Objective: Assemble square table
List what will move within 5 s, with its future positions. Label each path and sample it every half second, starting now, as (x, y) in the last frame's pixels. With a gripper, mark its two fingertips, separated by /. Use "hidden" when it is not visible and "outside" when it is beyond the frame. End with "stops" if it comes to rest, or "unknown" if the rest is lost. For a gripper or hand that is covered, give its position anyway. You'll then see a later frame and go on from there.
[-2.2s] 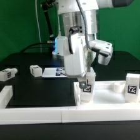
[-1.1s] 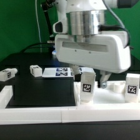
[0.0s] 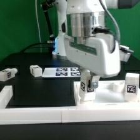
gripper: (87, 83)/(92, 87) (89, 84)/(88, 88) (81, 83)/(94, 88) (79, 84)/(103, 87) (83, 85)/(96, 87) (86, 85)/(92, 88) (90, 86)/(89, 91) (81, 84)/(94, 89) (74, 87)/(99, 88) (81, 87)/(91, 89) (84, 87)/(89, 91)

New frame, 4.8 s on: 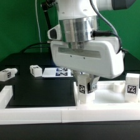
gripper: (82, 87)/(90, 89) (89, 88)/(88, 92) (87, 86)/(95, 91) (81, 87)/(98, 91) (79, 86)/(103, 88) (83, 86)/(91, 88) (88, 85)/(87, 90) (90, 83)/(84, 93) (86, 82)/(93, 91) (79, 85)/(99, 90) (85, 86)/(92, 89)

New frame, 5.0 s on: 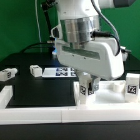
gripper: (85, 86)/(92, 89) (86, 86)/(90, 90) (89, 86)/(87, 91) (91, 84)/(85, 94) (103, 63)/(98, 72) (103, 64)/(98, 73) (103, 63)/(102, 71) (101, 65)/(103, 75) (97, 72)/(99, 79) (99, 81)/(102, 89) (102, 84)/(104, 91)

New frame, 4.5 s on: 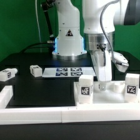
white table leg: (86, 90) (85, 89) (84, 89) (84, 89) (76, 88) (85, 88) (90, 87) (98, 82) (105, 77) (113, 73) (106, 70)
white table leg: (132, 88) (131, 88) (130, 89) (129, 89) (120, 85) (121, 81) (110, 75) (100, 71) (90, 67) (86, 65) (64, 68)
white square tabletop: (105, 96) (105, 96) (105, 96) (104, 96) (95, 93) (94, 92) (83, 90) (82, 88) (82, 87) (87, 85) (83, 84)
gripper: (99, 81)/(102, 89) (102, 84)/(104, 91) (103, 87)/(103, 88) (103, 87)/(103, 88) (91, 84)/(92, 84) (82, 84)/(83, 85) (63, 85)/(65, 86) (60, 87)/(62, 87) (53, 89)/(55, 88) (70, 92)/(71, 92) (74, 93)/(75, 92)

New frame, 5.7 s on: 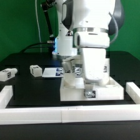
white table leg: (104, 71) hidden hidden hidden hidden (117, 74) stops
white table leg: (70, 71) (82, 74) (82, 75) (82, 75) (82, 75) (80, 75) stops
white square tabletop: (90, 86) (105, 93) (105, 95) (105, 95) (105, 95) (104, 95) stops
gripper: (86, 96)/(85, 96) (106, 102)/(106, 102) (106, 105)/(105, 103) (108, 107)/(102, 102) (107, 108)/(102, 102) (84, 75)/(83, 73) (75, 71)/(83, 71) (49, 59)/(68, 60) (50, 62)/(70, 62) (39, 62)/(57, 60) (45, 64)/(63, 60)

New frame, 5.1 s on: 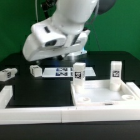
white table leg: (36, 71) (36, 71) (36, 71) (36, 71) (36, 71) (36, 71) (37, 66) (41, 48) (50, 45) (64, 41) (66, 41)
gripper: (43, 64)/(60, 60) (35, 65)/(51, 61) (29, 67)/(45, 64) (29, 68)/(44, 65) (28, 72)/(43, 68) (32, 71)/(39, 69) (33, 69)/(39, 68) (37, 45)/(44, 44) (47, 43)/(55, 42) (57, 39)/(66, 38) (77, 31)/(86, 31)

